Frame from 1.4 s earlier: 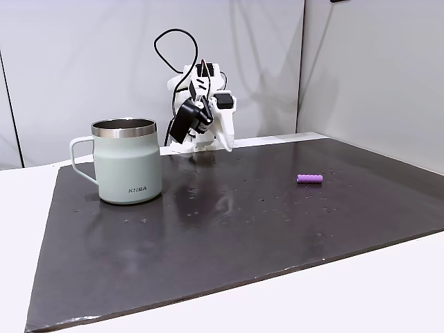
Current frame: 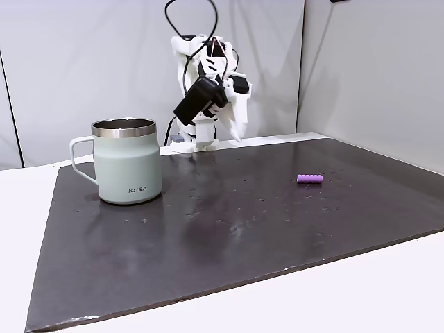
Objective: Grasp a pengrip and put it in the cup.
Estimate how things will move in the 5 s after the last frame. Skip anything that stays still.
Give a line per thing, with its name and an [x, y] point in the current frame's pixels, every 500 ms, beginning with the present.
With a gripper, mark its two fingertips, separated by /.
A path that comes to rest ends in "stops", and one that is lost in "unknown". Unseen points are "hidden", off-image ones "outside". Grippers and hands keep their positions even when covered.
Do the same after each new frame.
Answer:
purple pen grip: [309, 178] [309, 178] [309, 178] [309, 178] [309, 178] [309, 178] [310, 179] [310, 179] [311, 180] [300, 156] [287, 125]
white robot gripper: [239, 142]/[241, 139] [258, 148]/[261, 145] [277, 154]/[280, 151] [293, 160]/[297, 157] [295, 164]/[305, 160] [297, 165]/[308, 162] [300, 168]/[309, 163] [308, 176]/[314, 171] [315, 185]/[319, 179] [305, 162]/[310, 156] [291, 131]/[297, 125]

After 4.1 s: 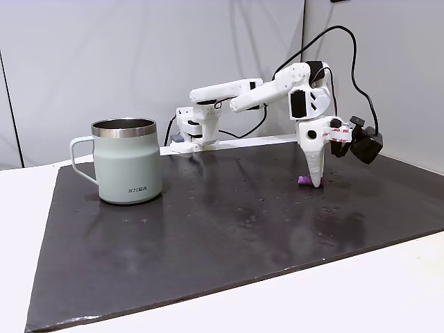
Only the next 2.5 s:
purple pen grip: [311, 180] [298, 150] [284, 119] [142, 67] [109, 75] hidden
white robot gripper: [316, 187]/[320, 181] [302, 156]/[307, 150] [289, 125]/[295, 119] [137, 71]/[147, 69] [102, 78]/[112, 78] [101, 82]/[148, 87]

